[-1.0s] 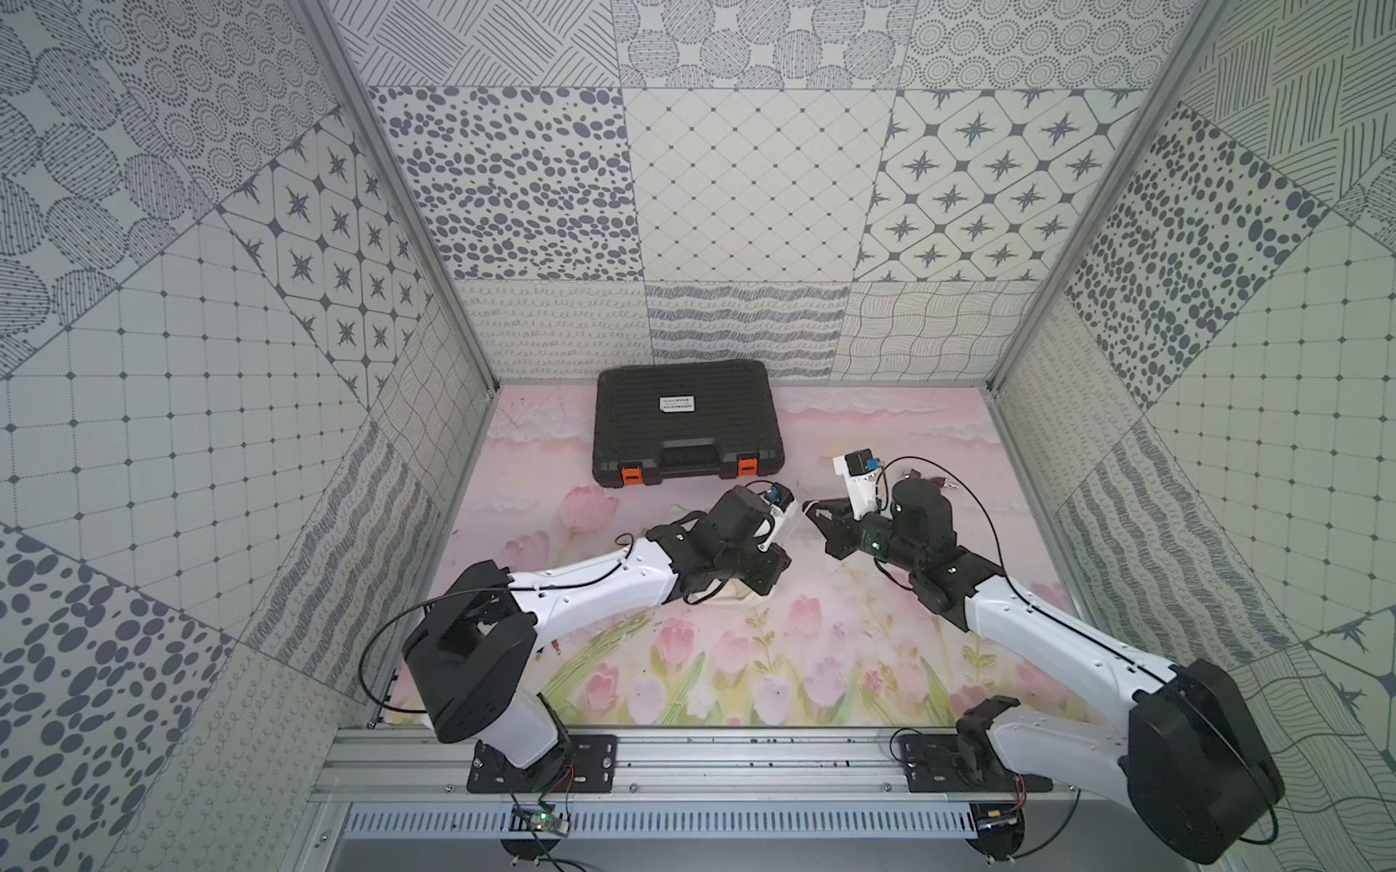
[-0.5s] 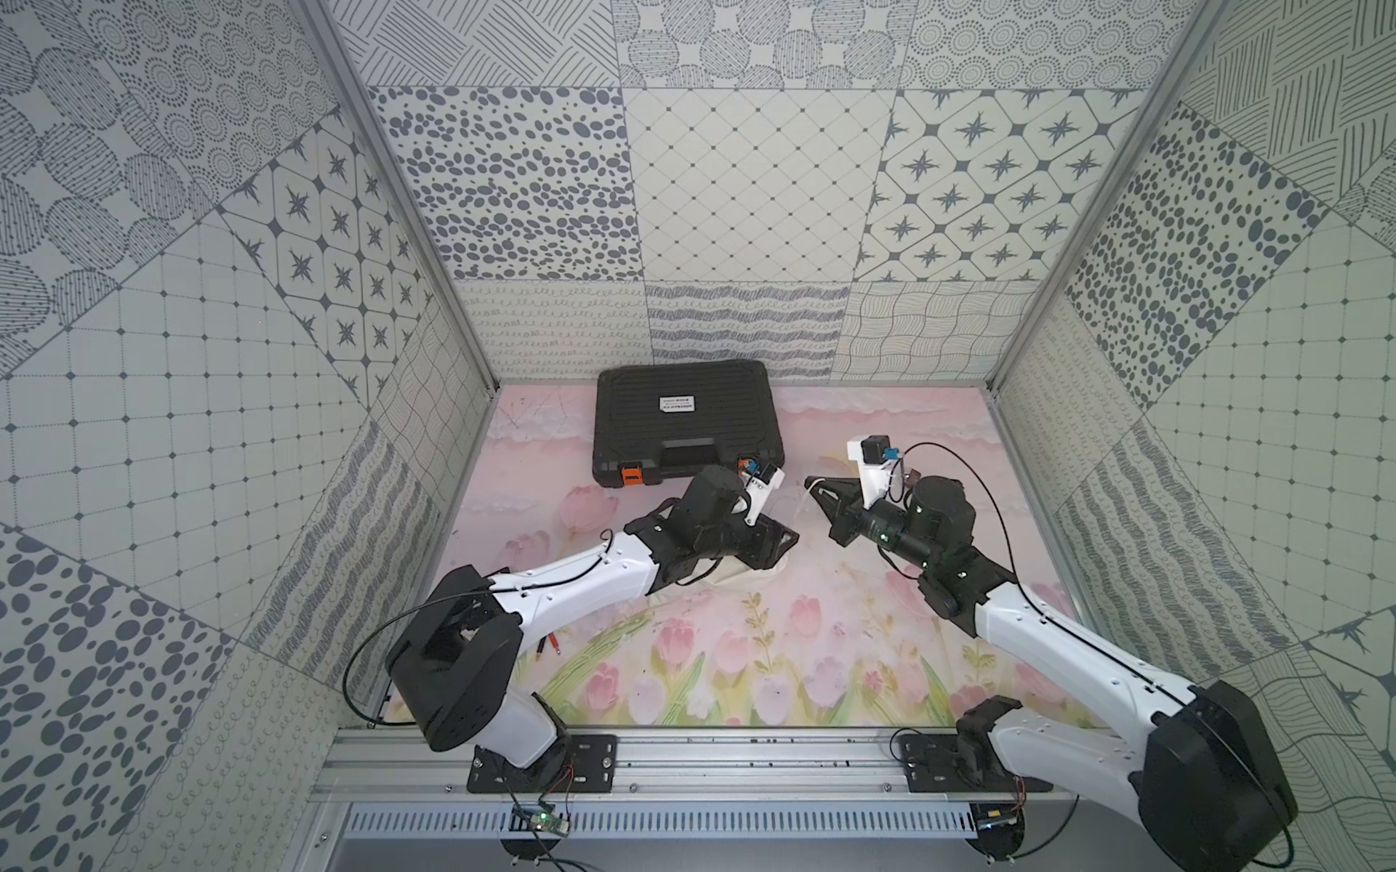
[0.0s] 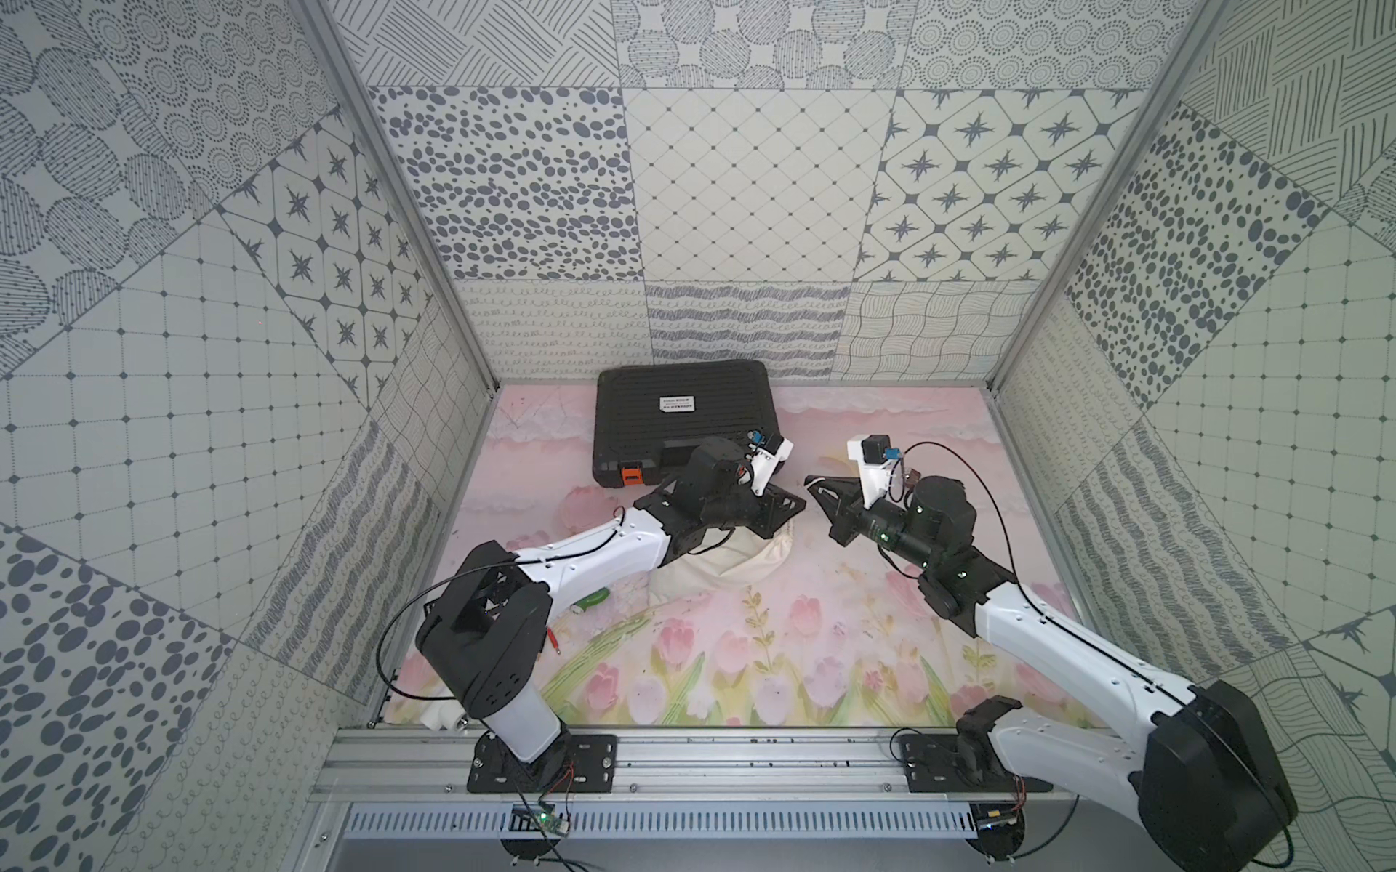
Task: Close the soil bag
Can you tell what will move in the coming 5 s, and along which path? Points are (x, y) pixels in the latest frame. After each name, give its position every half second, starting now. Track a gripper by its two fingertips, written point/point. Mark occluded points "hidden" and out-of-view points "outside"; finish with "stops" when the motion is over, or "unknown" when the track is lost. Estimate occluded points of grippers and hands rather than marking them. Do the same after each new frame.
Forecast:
cream cloth drawstring bag: (718, 558) (731, 556) (731, 549) (731, 549) (737, 552) (744, 553) (753, 554) (757, 556) (761, 562) (756, 564) (749, 563)
robot's left gripper: (800, 500)/(804, 502) (819, 537)/(821, 539) (824, 555)/(826, 558) (826, 554)/(831, 558) (817, 538)/(824, 544) (795, 520)/(821, 540) (817, 486)/(831, 496) (846, 496)/(847, 497) (850, 523)/(850, 523) (845, 559)/(848, 562) (836, 563)/(839, 565)
robot's right gripper: (807, 481)/(807, 481) (818, 480)/(818, 480) (837, 498)/(837, 498) (856, 496)/(856, 496) (849, 477)/(849, 477) (836, 444)/(837, 444) (829, 450)/(829, 450) (832, 454)/(833, 454) (844, 468)/(844, 468) (858, 502)/(858, 502) (859, 505)/(860, 505)

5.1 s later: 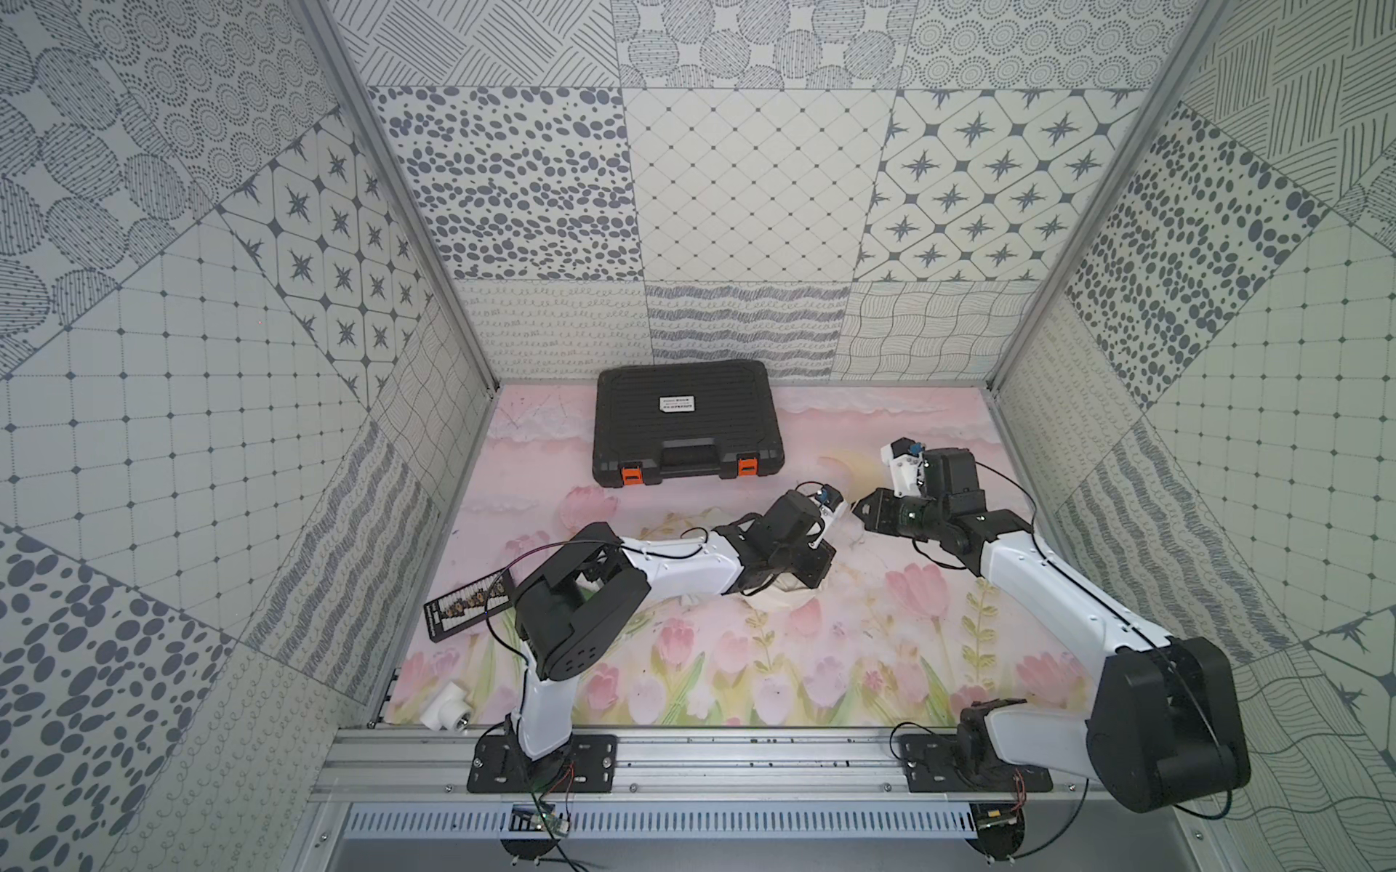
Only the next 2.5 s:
robot's left gripper: (829, 557)/(831, 560) (783, 600)/(792, 607) (761, 553)/(797, 577) (613, 511)/(665, 511) (571, 525)/(622, 523) (569, 516)/(618, 515)
robot's right gripper: (856, 503)/(856, 503) (857, 490)/(869, 493) (881, 470)/(922, 475) (905, 499)/(957, 506) (893, 502)/(944, 505) (894, 491)/(944, 493)

